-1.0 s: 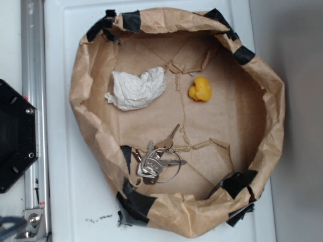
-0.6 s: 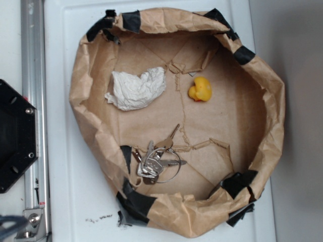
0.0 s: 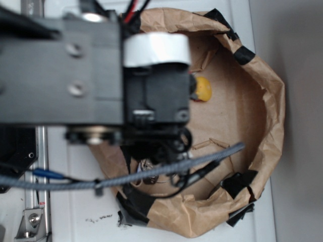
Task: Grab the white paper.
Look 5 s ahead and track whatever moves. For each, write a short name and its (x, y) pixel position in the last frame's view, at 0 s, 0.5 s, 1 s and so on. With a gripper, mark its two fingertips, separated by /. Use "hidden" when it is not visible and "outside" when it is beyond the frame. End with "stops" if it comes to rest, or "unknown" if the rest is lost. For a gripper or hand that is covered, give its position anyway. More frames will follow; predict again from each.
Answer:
robot's right gripper: (127, 96)/(158, 151) (144, 94)/(175, 133) (122, 57)/(154, 91) (125, 45)/(139, 88) (129, 68)/(134, 97) (169, 91)/(171, 108) (195, 108)/(196, 124) (146, 70)/(148, 104) (130, 66)/(131, 112) (132, 75)/(132, 119) (136, 76)/(136, 113)

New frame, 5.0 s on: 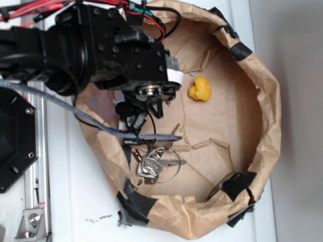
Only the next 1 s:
robot's right gripper: (136, 76)/(136, 113) (136, 82)/(136, 104) (136, 84)/(137, 102)

